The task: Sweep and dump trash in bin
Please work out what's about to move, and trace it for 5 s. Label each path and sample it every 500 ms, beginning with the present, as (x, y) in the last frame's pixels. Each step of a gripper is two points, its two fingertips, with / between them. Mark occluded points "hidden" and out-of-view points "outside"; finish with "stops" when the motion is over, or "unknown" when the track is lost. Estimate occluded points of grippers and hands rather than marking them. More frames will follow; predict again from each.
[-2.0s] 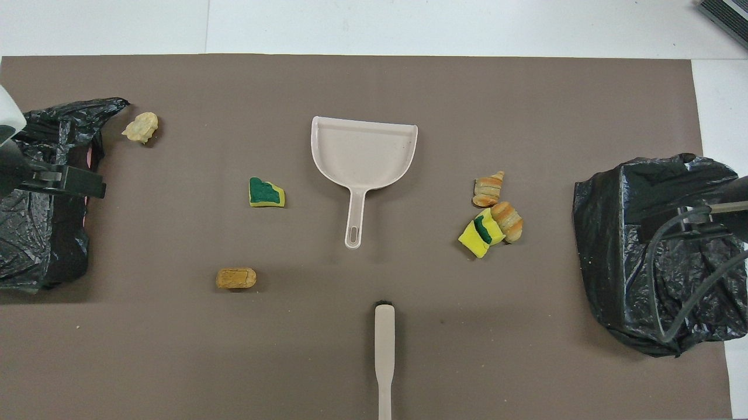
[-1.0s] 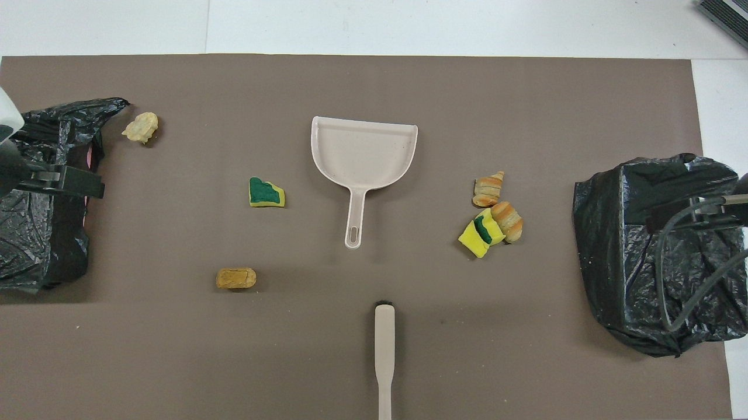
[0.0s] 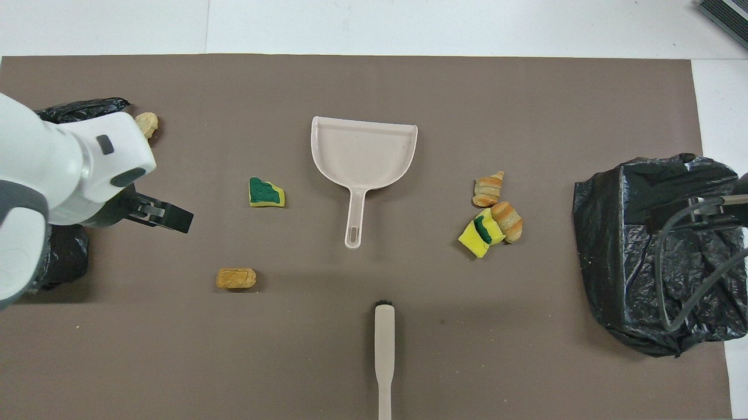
beige hand brush: (385, 373) (385, 373) (385, 373) (385, 373) (385, 373) (384, 373) (384, 373) (363, 368) (329, 353) (255, 262) (200, 190)
robot's left gripper: (190, 226)/(134, 210) (275, 253)/(220, 238) (353, 310)/(300, 297) (397, 368)/(348, 356) (408, 411)/(362, 400) (402, 410)/(359, 400) (389, 403)/(377, 400) (367, 397)/(353, 396) (317, 363)/(302, 363) (251, 283)/(236, 280) (199, 216)/(185, 212)
robot's right gripper: (717, 222)/(651, 225) (716, 223)/(650, 226) (716, 224)/(650, 226) (716, 225)/(650, 228) (716, 226)/(650, 228) (716, 226)/(650, 229) (716, 226)/(650, 229) (716, 225)/(650, 228) (660, 203)/(597, 202) (575, 178)/(517, 174) (475, 169)/(425, 160)

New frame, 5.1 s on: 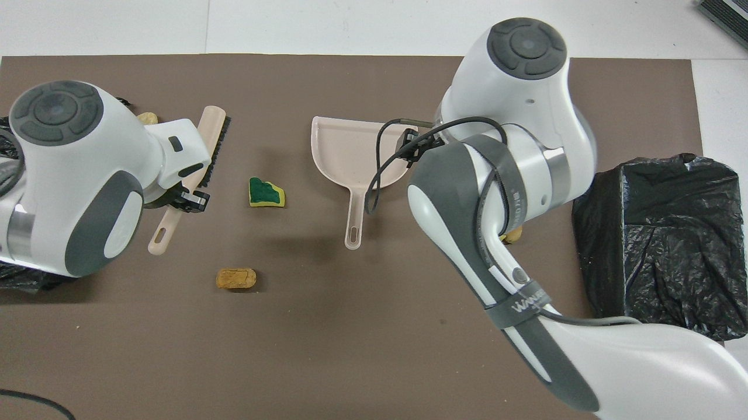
beige dustpan: (363, 165) (363, 165) (363, 165) (363, 165) (365, 165) (362, 161) (353, 163) (359, 202) (357, 232) (346, 240) (345, 243)
beige hand brush: (191, 177) (145, 140) (104, 128) (103, 144) (157, 204) (190, 228) (180, 221) (191, 238) (203, 246) (219, 241) (242, 244)
pale yellow food piece: (140, 127) hidden (140, 127) (154, 142) (204, 191) (246, 223) (250, 225) (250, 225) (250, 225) (255, 224) (271, 226)
green-topped yellow sponge piece: (267, 194) (267, 194) (267, 194) (267, 194) (268, 194) (272, 194) (272, 194) (272, 194) (272, 194) (275, 194) (286, 197)
robot's left gripper: (185, 203)/(170, 199) (117, 150)/(103, 145) (90, 160)/(76, 156) (113, 199)/(103, 192) (147, 242)/(141, 234) (177, 257)/(169, 250) (150, 242)/(140, 237) (173, 256)/(160, 254) (206, 272)/(193, 270) (227, 262)/(215, 259) (279, 283)/(268, 277)
robot's right gripper: (457, 175)/(407, 164) (383, 194)/(339, 184) (375, 223)/(332, 215) (375, 225)/(339, 218) (373, 220)/(344, 214) (364, 219)/(349, 218) (401, 209)/(387, 216) (436, 251)/(426, 264) (425, 259)/(417, 272) (409, 268)/(402, 281) (406, 271)/(399, 284)

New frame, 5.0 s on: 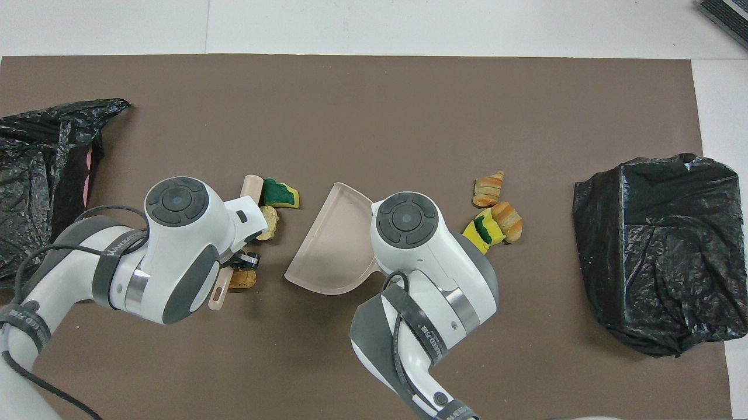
beige dustpan: (345, 243) (345, 244) (345, 244) (345, 244) (345, 244) (345, 244) (345, 244) (349, 239) (370, 227) (451, 205) (606, 170)
beige hand brush: (236, 240) (308, 285) (276, 287) (218, 323) (228, 316) (271, 304) (296, 303) (268, 291) (263, 292) (282, 305) (323, 333)
pale yellow food piece: (263, 223) (354, 264) (353, 260) (356, 258) (356, 258) (357, 258) (360, 260) (364, 256) (384, 246) (463, 229) (612, 200)
green-topped yellow sponge piece: (279, 194) (356, 233) (354, 232) (352, 229) (352, 229) (353, 230) (355, 225) (361, 221) (383, 209) (464, 188) (613, 155)
golden brown nugget: (236, 279) hidden hidden (236, 279) (248, 273) (292, 259) (335, 257) (339, 252) (353, 238) (424, 215) (570, 187)
robot's left gripper: (273, 280)/(262, 274) (298, 311)/(286, 305) (257, 314)/(244, 315) (229, 343)/(216, 348) (245, 334)/(233, 337) (310, 329)/(298, 330) (301, 323)/(289, 322) (269, 313)/(257, 313) (273, 316)/(260, 316) (322, 344)/(310, 344) (330, 355)/(316, 355)
robot's right gripper: (406, 271)/(399, 284) (406, 271)/(398, 284) (412, 264)/(406, 278) (410, 256)/(406, 270) (411, 257)/(406, 271) (411, 257)/(407, 272) (411, 258)/(407, 272) (415, 254)/(410, 268) (466, 245)/(459, 260) (582, 222)/(571, 237) (713, 215)/(705, 231)

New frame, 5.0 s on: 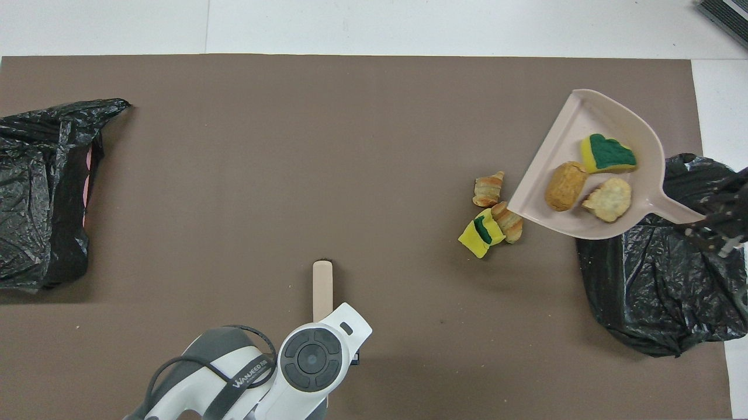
beige dustpan: (602, 169) (649, 180) (727, 232) (729, 245) (724, 252) (720, 257) (719, 257) (723, 258) (722, 245) (657, 207) (607, 177)
pale yellow food piece: (608, 199) (658, 210) (747, 255) (737, 249) (661, 257) (660, 260) (661, 260) (662, 260) (663, 261) hidden hidden
green-topped yellow sponge piece: (609, 154) (654, 165) (737, 214) (719, 224) (691, 231) (686, 235) (675, 238) (639, 237) stops
golden brown nugget: (566, 186) (616, 203) (712, 264) (650, 278) (638, 284) stops
robot's left gripper: (329, 355)/(317, 355) (336, 341)/(291, 344) (300, 297)/(250, 300) (208, 242)/(157, 240) (116, 207)/(58, 210) (86, 200)/(21, 203) (89, 204)/(24, 204) (91, 211)/(25, 210) (88, 213)/(22, 213) stops
robot's right gripper: (699, 213)/(690, 229) outside outside outside outside outside outside outside outside outside/(731, 273) (590, 242)/(569, 247)

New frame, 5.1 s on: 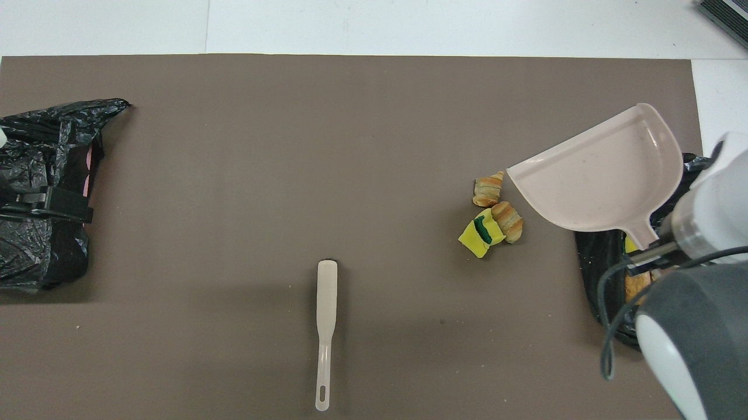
beige dustpan: (607, 177) (407, 130) (351, 132) (346, 140) (346, 145) stops
robot's left gripper: (85, 215)/(19, 215) (86, 216)/(21, 215) (85, 215)/(19, 215) (85, 215)/(19, 215) (85, 215)/(19, 215) (114, 223)/(49, 218) (211, 204)/(156, 192) (284, 185)/(237, 175) (349, 179)/(305, 172) (370, 192)/(328, 186) (362, 203)/(333, 203)
robot's right gripper: (561, 233)/(541, 238) (423, 189)/(407, 190) (359, 192)/(344, 191) (353, 200)/(338, 199) (357, 200)/(329, 199) (384, 194)/(335, 190) (372, 290)/(320, 293) (354, 350)/(306, 353) (351, 357)/(306, 360) (350, 361)/(308, 364) (337, 362)/(324, 363)

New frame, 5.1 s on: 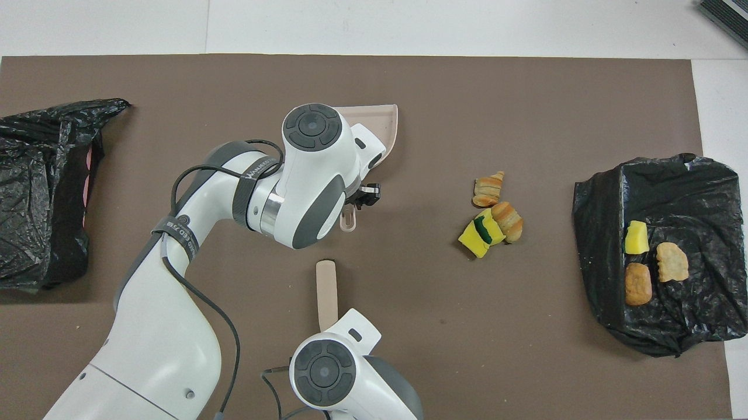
beige dustpan: (345, 149) (345, 149) (321, 119) (298, 103) (316, 142) (339, 186) (355, 215) (356, 222) (355, 226) (339, 215) (318, 199)
beige hand brush: (328, 333) (331, 334) (402, 334) (545, 264) (546, 246) (522, 248) (484, 257) (434, 263) (415, 264) (446, 272) (453, 295)
yellow sponge with green stripe: (480, 233) (480, 233) (480, 233) (480, 233) (480, 233) (468, 234) (440, 236) (389, 239) (351, 239) (327, 225) (303, 209)
striped croissant piece: (489, 189) (489, 189) (489, 189) (489, 189) (489, 189) (480, 190) (455, 193) (405, 198) (372, 199) (358, 187) (339, 170)
striped croissant piece: (507, 222) (507, 222) (507, 222) (507, 222) (507, 222) (492, 224) (462, 229) (410, 237) (372, 240) (352, 228) (331, 213)
robot's left gripper: (359, 203)/(337, 203) (344, 194)/(330, 194) (291, 165)/(276, 162) (247, 163)/(235, 153) (247, 188)/(241, 175) (287, 235)/(284, 220) (292, 247)/(289, 233) (294, 248)/(292, 234) (279, 233)/(278, 219) (236, 196)/(237, 182) (159, 171)/(161, 155)
robot's right gripper: (337, 362)/(324, 363) (358, 370)/(345, 371) (458, 354)/(443, 353) (577, 281)/(562, 282) (564, 260)/(551, 261) (510, 277)/(498, 278) (459, 292)/(447, 293) (406, 300)/(394, 301) (455, 292)/(441, 293) (449, 347)/(434, 347) (405, 380)/(392, 381)

